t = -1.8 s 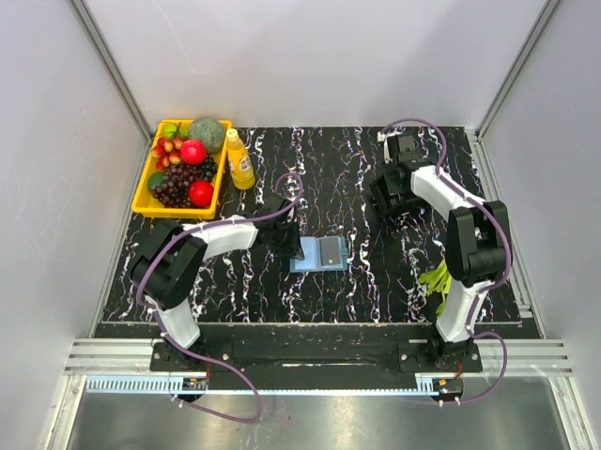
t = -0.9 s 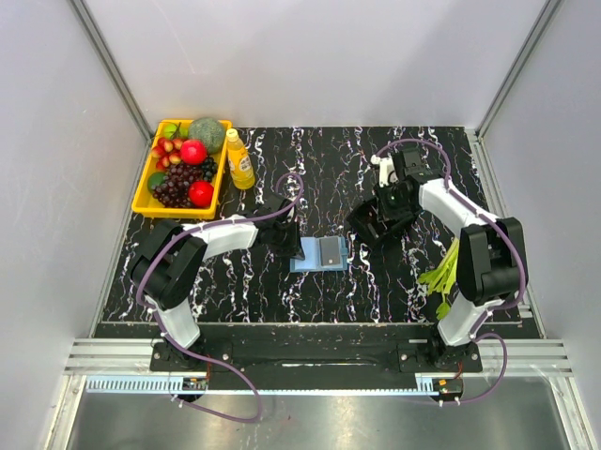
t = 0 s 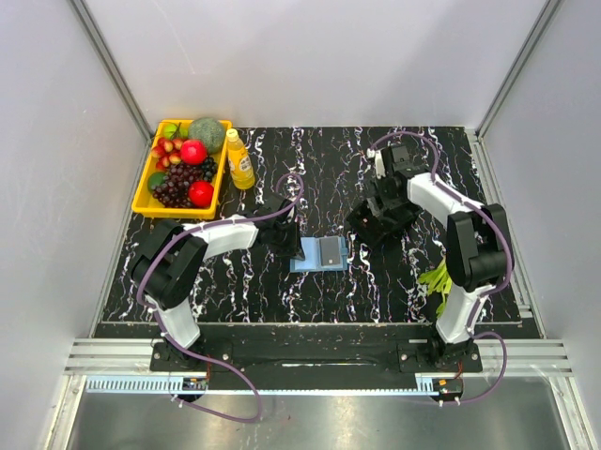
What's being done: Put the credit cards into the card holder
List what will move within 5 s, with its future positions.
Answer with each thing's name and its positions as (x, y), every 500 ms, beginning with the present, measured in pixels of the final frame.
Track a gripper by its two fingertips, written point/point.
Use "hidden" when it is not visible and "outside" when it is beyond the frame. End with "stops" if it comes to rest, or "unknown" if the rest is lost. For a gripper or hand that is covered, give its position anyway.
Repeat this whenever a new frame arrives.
right gripper: (377, 210)/(386, 209) (378, 209)/(388, 208) (380, 209)/(389, 207) (378, 212)/(388, 209) (377, 211)/(387, 209) (377, 209)/(387, 207) (377, 207)/(387, 205) (377, 205)/(387, 203) (371, 206)/(383, 206) (365, 207)/(380, 209) (366, 210)/(381, 212)

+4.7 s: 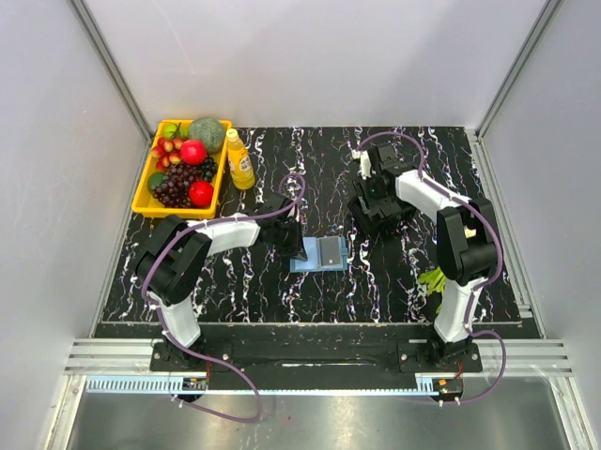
right gripper: (364, 207)/(380, 210) (366, 208)/(381, 209) (371, 201)/(384, 201) (373, 201)/(386, 200) (375, 201)/(388, 200) (381, 198)/(393, 196) (380, 198)/(393, 197) (377, 199)/(393, 200) (380, 200)/(392, 200) (383, 202)/(392, 201) (380, 207)/(389, 207)

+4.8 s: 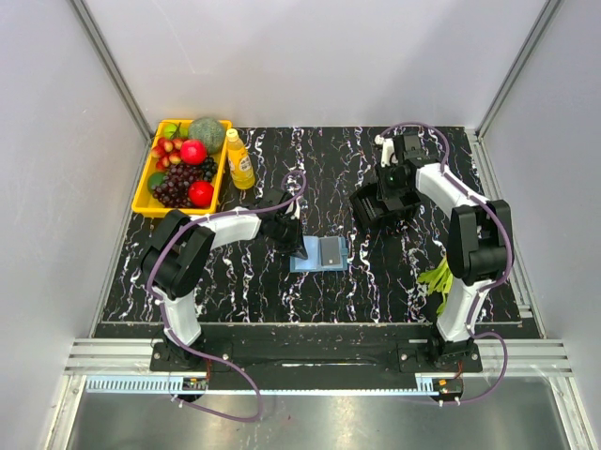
black card box: (384, 204) (386, 214) (386, 215) (386, 215) (384, 215) (384, 214) (381, 214) (368, 219) (365, 219) stops
right gripper: (380, 200)/(390, 200) (381, 217)/(389, 217) (383, 213)/(393, 214) (377, 213)/(389, 215) (374, 216)/(386, 218) (377, 211)/(385, 210) (378, 209)/(385, 208) (377, 209)/(383, 208) (378, 209)/(384, 209) (382, 209)/(388, 209) (384, 207)/(390, 208)

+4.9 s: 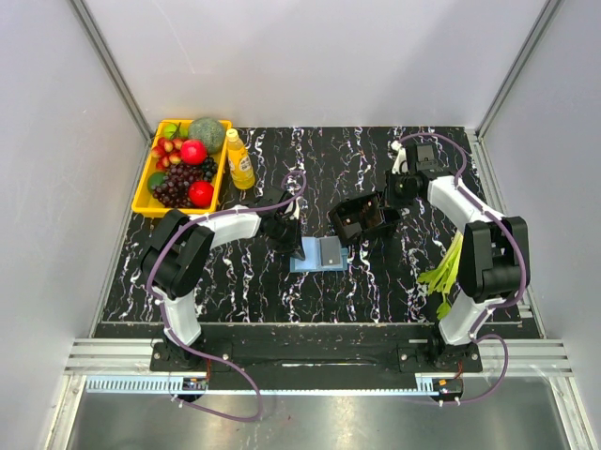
black credit card: (372, 212) (372, 212) (373, 211) (375, 209) (376, 212) (377, 216) (377, 216) (377, 215) (378, 209) (373, 196) (338, 227)
right gripper: (385, 206)/(391, 207) (382, 208)/(388, 209) (381, 207)/(386, 208) (383, 202)/(388, 203) (382, 204)/(388, 205) (375, 213)/(381, 212) (375, 214)/(381, 213) (376, 213)/(380, 213) (378, 208)/(381, 207) (375, 194)/(378, 196) (342, 224)/(344, 227)

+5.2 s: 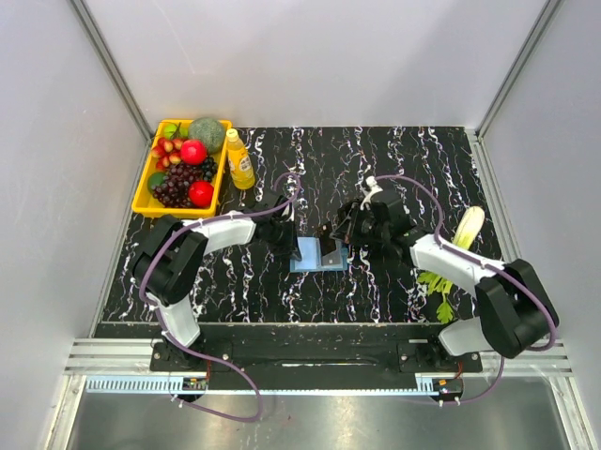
black credit card: (327, 238) (321, 247) (326, 250) (322, 250) (315, 251) (307, 251) (305, 252) (304, 253) (300, 252) stops
left gripper: (298, 260)/(301, 258) (297, 260)/(301, 258) (296, 261)/(300, 259) (296, 261)/(300, 259) (296, 261)/(300, 259) (295, 261)/(299, 259) (293, 261)/(296, 259) (290, 261)/(294, 260) (288, 261)/(292, 259) stops
right gripper: (331, 234)/(332, 237) (325, 245)/(327, 247) (328, 248)/(330, 251) (322, 249)/(324, 252) (317, 249)/(319, 252) (312, 249)/(314, 252) (310, 251)/(313, 254) (309, 253)/(313, 256) (304, 251)/(309, 257) (309, 251)/(315, 258) (338, 240)/(341, 252)

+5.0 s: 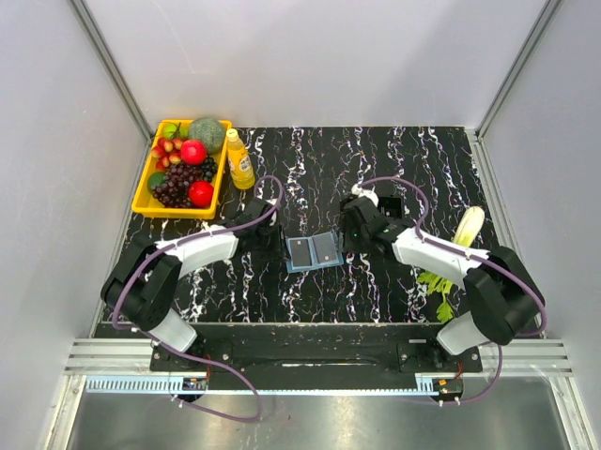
blue card holder: (314, 252) (314, 252) (314, 252) (315, 250) (308, 250) (299, 250) (290, 250) (282, 249) stops
left gripper: (285, 260)/(288, 257) (281, 261)/(287, 255) (285, 268)/(295, 259) (289, 270)/(297, 261) (282, 261)/(286, 257) (272, 252)/(277, 250) (267, 248)/(272, 245) (262, 243)/(267, 240) stops
right gripper: (340, 239)/(343, 251) (349, 237)/(353, 251) (343, 240)/(346, 257) (339, 239)/(342, 257) (333, 243)/(336, 261) (323, 247)/(326, 263) (314, 248)/(316, 261) (305, 250)/(307, 259) (302, 250)/(305, 259) (308, 250)/(310, 259) (304, 248)/(307, 254)

